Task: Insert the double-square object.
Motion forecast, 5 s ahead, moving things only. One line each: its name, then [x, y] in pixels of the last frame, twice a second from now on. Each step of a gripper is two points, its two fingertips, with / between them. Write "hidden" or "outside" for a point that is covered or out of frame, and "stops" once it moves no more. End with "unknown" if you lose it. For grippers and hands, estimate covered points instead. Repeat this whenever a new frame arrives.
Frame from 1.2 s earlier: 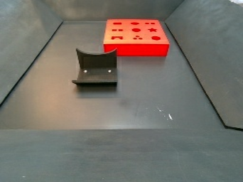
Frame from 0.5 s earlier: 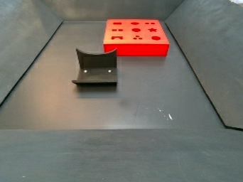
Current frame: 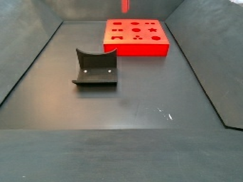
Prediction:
red double-square peg: [125, 0] [125, 1] [122, 2] [120, 4] [117, 6] [117, 10] [118, 13] [118, 15] [117, 16] [118, 16] [118, 18]
robot gripper: outside outside outside outside outside [116, 6]/[117, 3] [118, 9]/[118, 7] [118, 11]/[118, 9] [117, 12]/[117, 10] [117, 13]/[118, 10] [118, 15]/[118, 13]

